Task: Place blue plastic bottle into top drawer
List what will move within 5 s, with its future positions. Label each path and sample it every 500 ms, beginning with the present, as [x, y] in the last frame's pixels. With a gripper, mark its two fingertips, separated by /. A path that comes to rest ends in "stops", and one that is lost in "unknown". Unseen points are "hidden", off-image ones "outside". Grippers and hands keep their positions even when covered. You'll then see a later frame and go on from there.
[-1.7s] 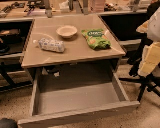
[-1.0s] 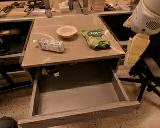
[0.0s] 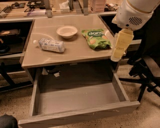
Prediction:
robot gripper with yellow fingers: [114, 60]/[121, 53] [96, 57]/[103, 48] [84, 53]/[90, 44] [73, 51]/[78, 42] [61, 52]/[66, 42] [54, 48]/[58, 40] [50, 47]/[54, 38] [49, 49]/[54, 40] [48, 52]/[52, 42] [49, 54]/[53, 43] [49, 56]/[53, 45]

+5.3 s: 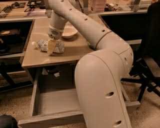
clear plastic bottle with blue label: [49, 46] [49, 46] [50, 47] [54, 52] [60, 58] [66, 65] [75, 74] [83, 79] [86, 80] [80, 84] [72, 87]
robot gripper with yellow fingers: [50, 55]/[53, 45] [50, 53]/[52, 46] [51, 54]/[54, 46] [54, 59]/[57, 51] [58, 67]/[62, 58] [64, 74]/[69, 65] [72, 84]/[77, 74] [80, 88]/[85, 78] [82, 89]/[88, 80] [77, 92]/[82, 84] [69, 94]/[74, 87]

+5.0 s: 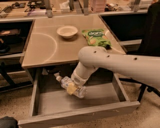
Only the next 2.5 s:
clear plastic bottle with blue label: [72, 87] [71, 88] [69, 90] [68, 91] stops
robot gripper with yellow fingers: [69, 94]/[74, 87] [67, 95]/[72, 88] [66, 97]/[70, 89] [64, 97]/[69, 90] [63, 98]/[70, 90] [63, 99]/[71, 90]

